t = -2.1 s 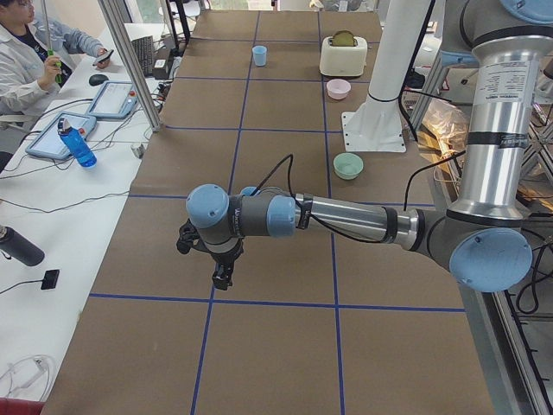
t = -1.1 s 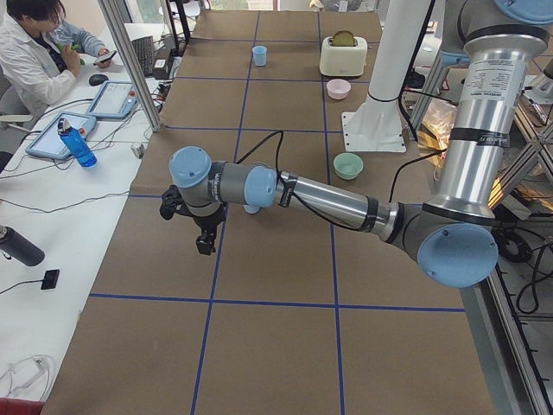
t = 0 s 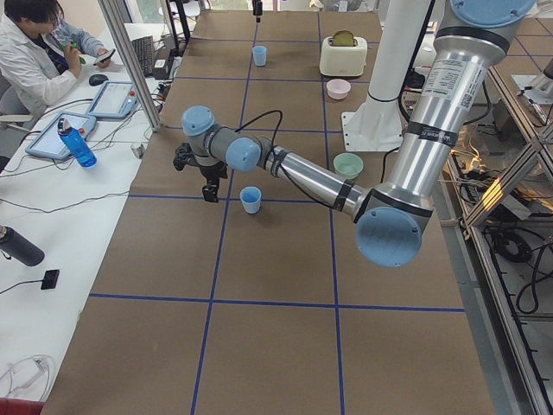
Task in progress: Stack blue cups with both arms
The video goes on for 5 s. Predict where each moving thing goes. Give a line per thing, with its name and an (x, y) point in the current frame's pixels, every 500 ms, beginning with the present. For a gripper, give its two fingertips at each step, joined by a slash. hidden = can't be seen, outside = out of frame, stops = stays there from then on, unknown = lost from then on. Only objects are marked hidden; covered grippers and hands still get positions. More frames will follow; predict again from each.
light blue cup: (251, 200) (251, 200) (252, 201) (252, 201) (252, 195) (251, 180) (251, 157) (254, 136) (259, 120) stops
robot's left gripper: (216, 202)/(225, 180) (234, 208)/(241, 188) (245, 208)/(250, 189) (246, 210)/(251, 195) (249, 207)/(250, 202) (252, 195)/(252, 194) (248, 162)/(248, 162) (255, 138)/(255, 138) (257, 124)/(257, 123) (258, 122)/(258, 121) (261, 125)/(261, 125)
robot's right gripper: (257, 23)/(254, 16) (259, 31)/(254, 24) (260, 31)/(255, 24) (260, 31)/(256, 24) (260, 32)/(256, 25) (260, 32)/(256, 26) (260, 34)/(256, 28) (261, 36)/(256, 29) (259, 38)/(254, 31) stops

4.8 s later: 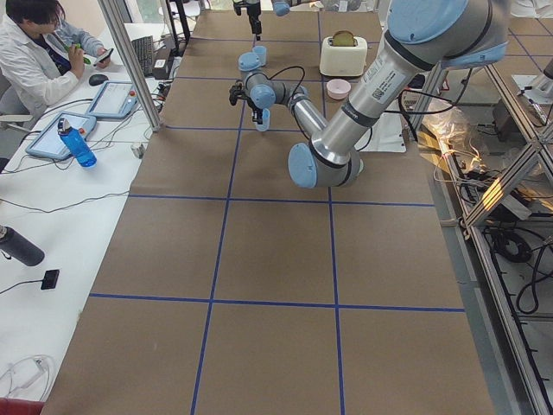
robot's left gripper: (260, 124)/(260, 124) (262, 126)/(262, 126) (264, 126)/(264, 125) (265, 127)/(266, 122) (258, 125)/(261, 109) (249, 125)/(251, 108) (245, 127)/(248, 109) (244, 128)/(246, 111) (242, 130)/(245, 112) (242, 131)/(245, 114) (239, 134)/(242, 116)
robot's right gripper: (258, 40)/(253, 33) (258, 40)/(254, 33) (258, 40)/(254, 34) (258, 40)/(254, 34) (258, 42)/(253, 36) (259, 45)/(255, 39) (258, 49)/(255, 43) (259, 50)/(256, 46) stops

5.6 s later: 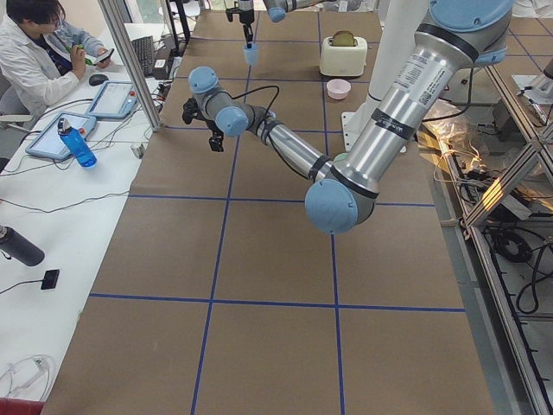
light blue cup: (251, 54) (253, 64) (257, 76) (265, 90) (268, 97) (271, 105) (269, 111) (267, 116) stops
robot's left gripper: (221, 151)/(227, 131) (205, 179)/(216, 158) (206, 208)/(220, 187) (212, 229)/(226, 207) (215, 236)/(229, 213) (216, 237)/(230, 214) (216, 238)/(230, 215) (216, 238)/(230, 215) (216, 238)/(229, 215) (209, 235)/(223, 212) (206, 242)/(219, 218)
robot's right gripper: (249, 48)/(249, 48) (249, 57)/(249, 57) (256, 69)/(256, 69) (265, 84)/(265, 84) (272, 96)/(271, 96) (270, 99)/(270, 99) (267, 102)/(267, 102) (266, 104)/(266, 103) (266, 104)/(265, 101) (259, 96)/(258, 87) (246, 70)/(244, 60)

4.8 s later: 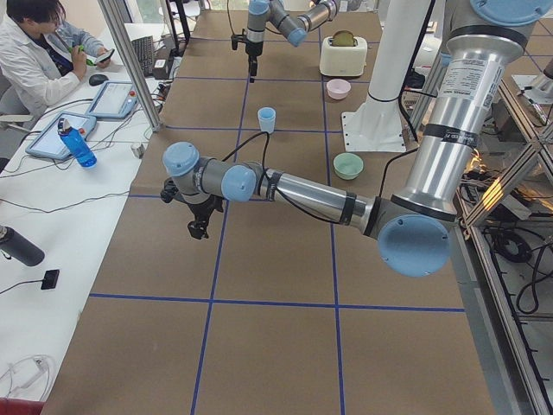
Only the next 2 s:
robot's left gripper: (206, 237)/(220, 213) (206, 251)/(218, 225) (209, 259)/(219, 232) (215, 267)/(224, 238) (222, 278)/(230, 249)
robot's right gripper: (251, 82)/(249, 72) (243, 54)/(243, 44) (253, 26)/(253, 17) (264, 13)/(266, 5) (268, 8)/outside

